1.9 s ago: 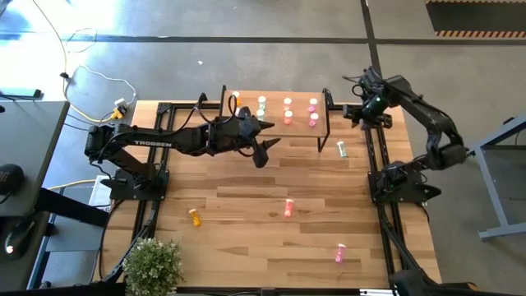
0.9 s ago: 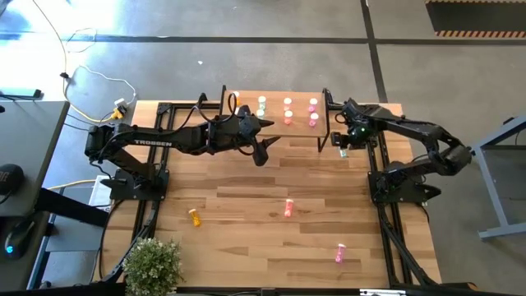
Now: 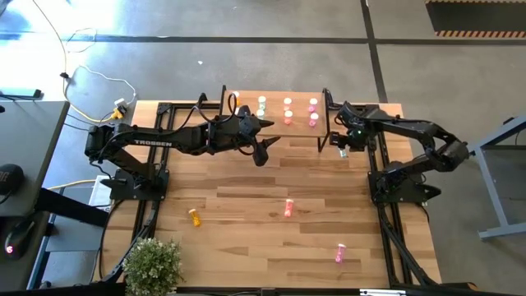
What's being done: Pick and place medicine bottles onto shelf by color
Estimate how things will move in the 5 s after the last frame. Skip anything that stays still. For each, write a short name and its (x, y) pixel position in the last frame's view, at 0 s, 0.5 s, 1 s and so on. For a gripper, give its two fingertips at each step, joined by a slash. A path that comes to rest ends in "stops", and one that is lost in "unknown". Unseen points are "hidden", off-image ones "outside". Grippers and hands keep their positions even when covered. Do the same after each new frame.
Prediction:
mint green medicine bottle: (342, 150) (343, 150) (345, 140) (347, 130) (349, 120) (326, 118) (296, 159) (282, 181) (277, 183) (273, 184) (270, 184)
robot's left gripper: (274, 124)/(280, 137) (274, 124)/(280, 137) (274, 124)/(279, 137) (273, 136)/(276, 149) (272, 142)/(274, 156) (271, 154)/(273, 165) (272, 158)/(273, 169) (272, 175)/(271, 187) (270, 177)/(270, 190) stops
robot's right gripper: (340, 150)/(348, 151) (340, 154)/(347, 155) (342, 154)/(346, 155) (340, 148)/(343, 149) (344, 123)/(347, 124) (323, 125)/(325, 123) (299, 169)/(300, 165) (287, 188)/(286, 184) (279, 195)/(278, 191) (275, 194)/(275, 190) (274, 192)/(274, 188)

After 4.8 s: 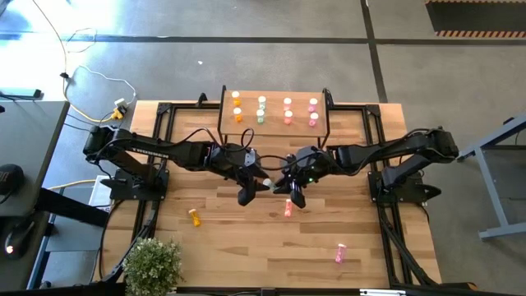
mint green medicine bottle: (270, 185) (271, 184) (271, 183) (269, 178) (264, 164) (254, 130) (256, 122) (259, 117) hidden hidden hidden
robot's left gripper: (269, 178)/(270, 188) (270, 180)/(270, 186) (270, 180)/(271, 186) (267, 178)/(268, 184) (262, 162)/(264, 168) (252, 126)/(256, 131) (250, 115)/(254, 120) (254, 110)/(257, 115) (258, 122)/(261, 127) stops
robot's right gripper: (274, 192)/(274, 189) (274, 190)/(274, 187) (274, 191)/(274, 186) (277, 188)/(277, 179) (287, 165)/(289, 156) (290, 153)/(293, 145) stops

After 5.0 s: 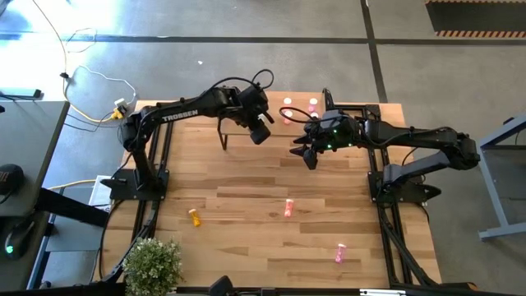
robot's left gripper: (258, 121)/(261, 126) (258, 121)/(262, 127) (257, 118)/(263, 127) (257, 117)/(264, 127) (260, 113)/(266, 123) (259, 104)/(266, 114) (248, 113)/(254, 125) (240, 141)/(245, 153) (235, 163)/(236, 176) (234, 165)/(234, 179) (234, 166)/(234, 180)
robot's right gripper: (290, 151)/(293, 142) (290, 151)/(293, 143) (290, 151)/(293, 143) (290, 151)/(293, 143) (290, 151)/(293, 143) (290, 152)/(293, 144) (288, 160)/(290, 150) (291, 168)/(297, 162) (291, 192)/(300, 190) (290, 212)/(300, 210) (284, 213)/(294, 212)

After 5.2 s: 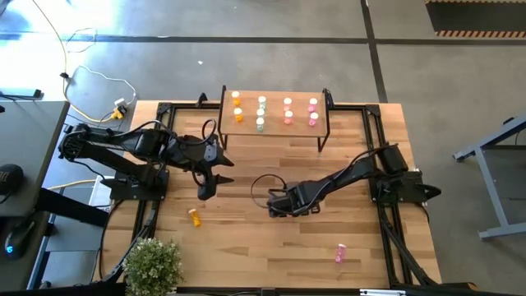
coral red medicine bottle: hidden hidden hidden (274, 171) (293, 157) (301, 153) (302, 142) (290, 136) (289, 132) (292, 129) (294, 126)
robot's left gripper: (234, 166)/(234, 180) (233, 167)/(233, 181) (233, 169)/(232, 183) (233, 170)/(232, 184) (233, 170)/(232, 184) (233, 169)/(232, 183) (233, 153)/(235, 167) (231, 143)/(235, 157) stops
robot's right gripper: (284, 211)/(294, 211) (287, 213)/(291, 212) (280, 208)/(283, 207) (270, 185)/(273, 183) (286, 156)/(290, 154) (296, 153)/(300, 152) (297, 142)/(301, 141) (285, 136)/(289, 135) (288, 133)/(292, 133) (279, 132)/(282, 130) (279, 125)/(282, 123)

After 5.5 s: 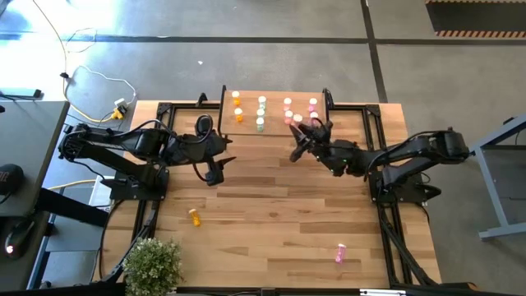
robot's right gripper: (290, 125)/(293, 123) (288, 133)/(291, 131) (283, 134)/(286, 132) (285, 130)/(288, 128) (285, 127)/(288, 125) (283, 126)/(286, 125) (285, 126)/(289, 124) (285, 127)/(289, 125) (286, 128)/(289, 127) stops

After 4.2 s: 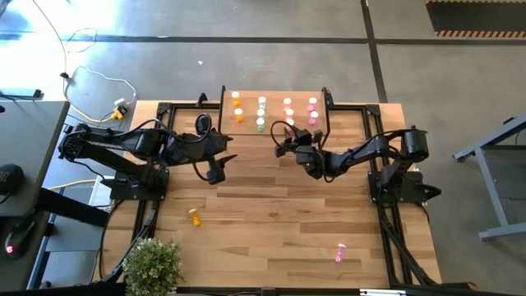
robot's right gripper: (285, 128)/(290, 126) (284, 129)/(291, 127) (285, 132)/(292, 129) (286, 138)/(293, 135) (284, 160)/(290, 156) (295, 189)/(297, 187) (314, 182)/(315, 179) (338, 193)/(344, 190) (347, 220)/(355, 217) (344, 238)/(352, 238) (341, 247)/(349, 247)

